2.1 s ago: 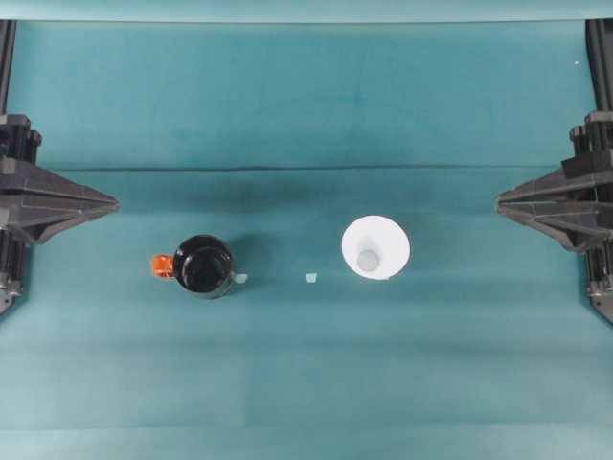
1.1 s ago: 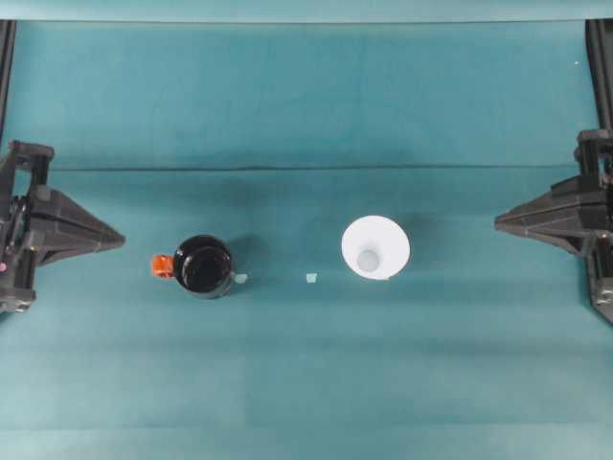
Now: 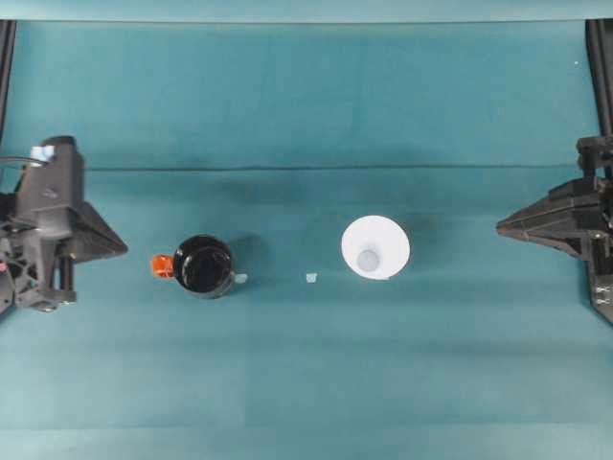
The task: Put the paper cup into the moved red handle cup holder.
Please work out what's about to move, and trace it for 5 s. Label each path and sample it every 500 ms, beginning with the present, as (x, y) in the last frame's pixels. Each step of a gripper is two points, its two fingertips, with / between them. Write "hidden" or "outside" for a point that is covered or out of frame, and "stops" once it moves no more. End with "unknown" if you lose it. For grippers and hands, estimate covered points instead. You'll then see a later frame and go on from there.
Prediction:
black cup holder with red handle: (199, 266) (199, 266) (199, 266) (199, 266) (199, 266) (199, 266) (200, 264) (200, 262) (216, 255) (240, 244) (277, 242)
robot's left gripper: (132, 247)/(132, 249) (140, 221)/(140, 282) (164, 228)/(165, 289) (169, 237)/(171, 295) (177, 241)/(180, 296) (180, 239)/(184, 294) (182, 260)/(182, 276) (183, 261)/(182, 277) (184, 240)/(184, 258) (190, 228)/(189, 246) (261, 232)/(259, 250)

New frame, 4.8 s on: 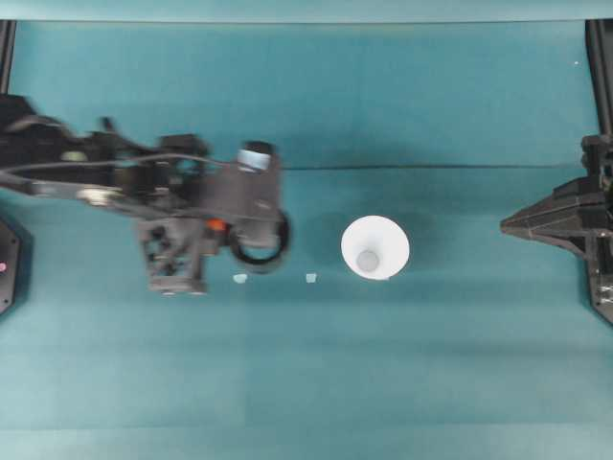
black cup holder with red handle: (254, 238) (297, 247) (300, 252) (302, 256) stops
robot's left gripper: (227, 230)/(226, 248) (276, 237)/(274, 255) (277, 247)/(275, 263) (284, 250)/(282, 266) (283, 257)/(281, 273) (284, 256)/(282, 272) (286, 257)/(284, 273) (290, 238)/(283, 293) (289, 238)/(283, 293) (243, 208)/(234, 273) (185, 204)/(177, 271)
robot's right gripper: (506, 225)/(506, 225) (506, 224)/(506, 224) (507, 224)/(507, 224) (508, 224)/(508, 224) (508, 224)/(508, 224) (508, 224)/(508, 224) (508, 224)/(508, 224) (508, 224)/(508, 224) (508, 224)/(508, 224) (508, 223)/(508, 223) (510, 204)/(511, 203)

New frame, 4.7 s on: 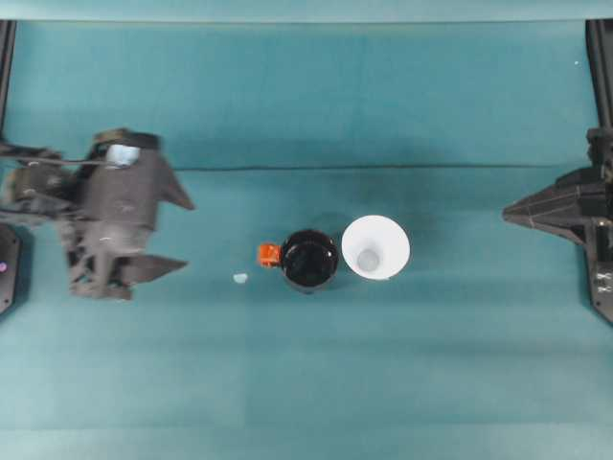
white paper cup: (375, 247) (375, 247) (375, 247) (375, 247) (375, 247) (375, 247) (374, 245) (384, 243) (381, 204) (319, 211) (305, 248)
robot's left gripper: (209, 204)/(200, 271) (183, 204)/(175, 272) stops
robot's right gripper: (508, 215)/(508, 215) (507, 202)/(510, 190) (445, 227)/(468, 168) (384, 235)/(411, 181) (374, 251)/(401, 201) (375, 244)/(393, 212) (379, 228)/(379, 227) (388, 228)/(388, 228) (388, 188)/(389, 188) (325, 188)/(325, 188) (308, 226)/(308, 226)

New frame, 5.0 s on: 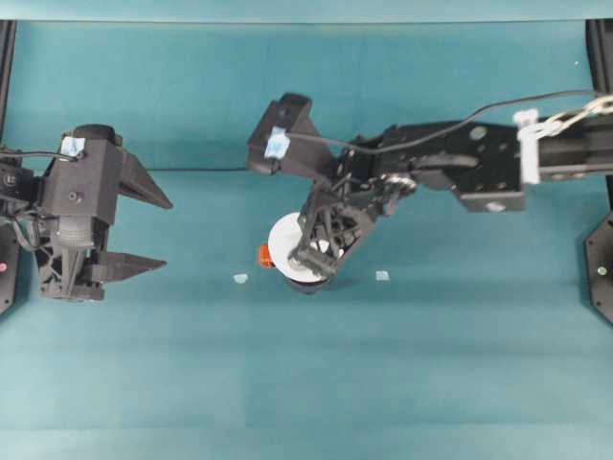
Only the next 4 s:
robot's right gripper: (308, 226)/(308, 226) (310, 232)/(310, 232) (311, 234)/(311, 233) (306, 261)/(331, 209) (304, 258)/(328, 208) (325, 236)/(347, 180) (356, 226)/(375, 168) (368, 222)/(385, 160) (370, 229)/(386, 167)

